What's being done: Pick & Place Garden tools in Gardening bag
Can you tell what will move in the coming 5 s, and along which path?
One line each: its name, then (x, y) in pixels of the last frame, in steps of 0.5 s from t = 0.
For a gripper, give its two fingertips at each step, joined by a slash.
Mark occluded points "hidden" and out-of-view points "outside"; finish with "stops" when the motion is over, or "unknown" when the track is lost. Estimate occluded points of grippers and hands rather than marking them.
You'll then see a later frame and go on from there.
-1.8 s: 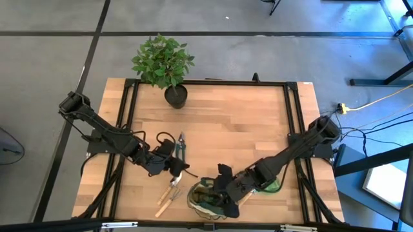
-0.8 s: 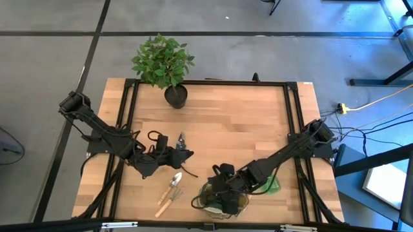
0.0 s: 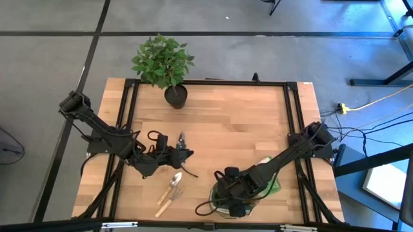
green and beige gardening bag: (232, 198) (235, 198) (235, 199) (234, 199) (230, 198) (225, 194) (221, 192) stops
robot's left gripper: (190, 151)/(194, 152) (190, 150)/(194, 152) (190, 150)/(194, 152) (189, 150)/(194, 152) (189, 149)/(193, 151) (189, 150)/(193, 152) (189, 149)/(193, 152) (190, 146)/(194, 149) (200, 151)/(203, 156) (191, 177)/(192, 184) (189, 170)/(191, 176)
robot's right gripper: (226, 201)/(225, 191) (228, 203)/(227, 193) (228, 205)/(226, 194) (226, 205)/(224, 194) (217, 199)/(217, 190) (205, 190)/(206, 182) (212, 200)/(211, 192) (212, 190)/(210, 182) (224, 174)/(220, 166) (229, 175)/(226, 166) (227, 184)/(224, 176)

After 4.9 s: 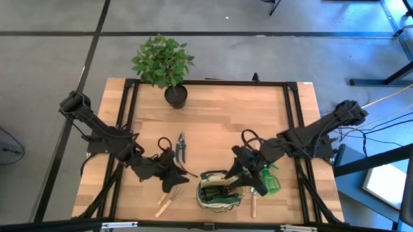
green and beige gardening bag: (221, 191) (221, 191) (221, 191) (221, 191) (220, 190) (214, 189) (210, 187) stops
robot's left gripper: (188, 173)/(190, 180) (195, 165)/(197, 171) (196, 174)/(199, 183) (199, 178)/(203, 187) (199, 177)/(201, 182) (190, 176)/(190, 176) (194, 175)/(195, 180) (192, 157)/(197, 166) (173, 148)/(181, 153) (171, 154)/(179, 158) (175, 154)/(184, 156)
robot's right gripper: (228, 187)/(224, 179) (225, 168)/(223, 161) (225, 169)/(223, 163) (225, 171)/(224, 164) (225, 170)/(224, 164) (225, 170)/(224, 164) (225, 170)/(224, 164) (227, 173)/(225, 167) (231, 181)/(228, 175) (241, 187)/(237, 181) (251, 161)/(246, 155)

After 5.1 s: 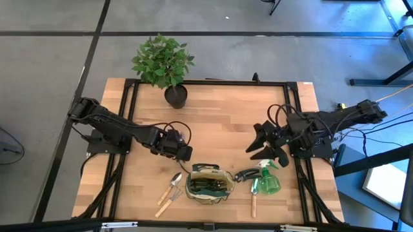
green-handled pruning shears: (181, 148) hidden hidden (181, 148) (181, 148) (181, 148) (181, 149) (188, 139) (196, 129) (206, 128) (218, 137)
robot's left gripper: (176, 153)/(184, 155) (174, 156)/(182, 160) (182, 156)/(182, 166) (178, 140)/(171, 148) (180, 149)/(171, 155) (180, 155)/(171, 159) (179, 151)/(172, 156) (179, 151)/(178, 152) (200, 122)/(200, 123) (207, 126)/(206, 127) (220, 136)/(218, 137)
robot's right gripper: (250, 158)/(246, 152) (250, 158)/(246, 152) (249, 157)/(246, 151) (243, 145)/(242, 139) (242, 142)/(242, 136) (242, 140)/(242, 134) (242, 140)/(241, 133) (242, 140)/(241, 134) (242, 140)/(241, 134) (244, 135)/(241, 129) (243, 136)/(236, 126)

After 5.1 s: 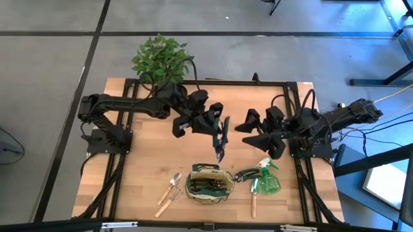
green-handled pruning shears: (220, 139) (219, 141) (218, 142) (218, 142) (219, 141) (221, 140) (223, 141) (225, 141) (238, 170) (243, 190) (243, 200)
robot's left gripper: (220, 134)/(218, 135) (218, 136)/(216, 137) (220, 136)/(218, 137) (221, 132)/(219, 133) (220, 133)/(218, 134) (220, 134)/(218, 135) (219, 124)/(213, 126) (202, 113)/(203, 118) (215, 152)/(216, 158) (226, 169)/(228, 175) (229, 185)/(232, 191)
robot's right gripper: (241, 140)/(234, 129) (230, 139)/(224, 129) (228, 141)/(220, 130) (222, 150)/(215, 141) (221, 148)/(216, 143) (218, 145)/(217, 143) (221, 149)/(219, 147) (222, 145)/(222, 143) (237, 177)/(236, 174) (240, 197)/(239, 194) (242, 206)/(241, 202)

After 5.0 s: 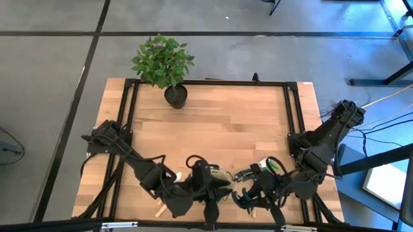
green-handled pruning shears: (243, 200) (243, 198) (238, 192) (234, 189) (231, 190) (228, 191) (226, 197) (218, 192) hidden hidden hidden
robot's left gripper: (229, 185)/(232, 191) (230, 190)/(232, 200) (236, 183)/(239, 194) (239, 176)/(242, 185) (240, 179)/(241, 182) (232, 181)/(233, 184) (232, 192)/(233, 195) (228, 191)/(229, 194) (226, 186)/(227, 189) (227, 185)/(228, 188) (228, 182)/(229, 185)
robot's right gripper: (242, 206)/(241, 202) (241, 204)/(240, 201) (236, 197)/(235, 194) (232, 191)/(232, 188) (233, 192)/(232, 189) (241, 209)/(235, 195) (248, 203)/(243, 190) (252, 211)/(246, 199) (237, 207)/(232, 195) (231, 198)/(228, 189) (231, 196)/(228, 187)

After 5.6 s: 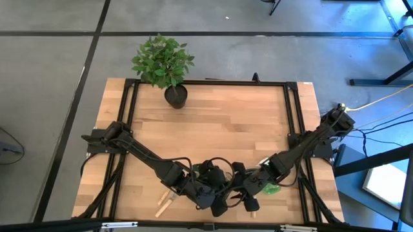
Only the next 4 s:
robot's left gripper: (230, 185)/(231, 188) (230, 182)/(231, 185) (230, 180)/(231, 183) (231, 179)/(232, 182) stops
robot's right gripper: (230, 198)/(228, 189) (228, 191)/(228, 191) (228, 190)/(228, 190) (227, 189)/(227, 189) (228, 188)/(228, 188) (228, 188)/(228, 188) (228, 188)/(228, 188) (229, 183)/(229, 183) (230, 183)/(230, 183)

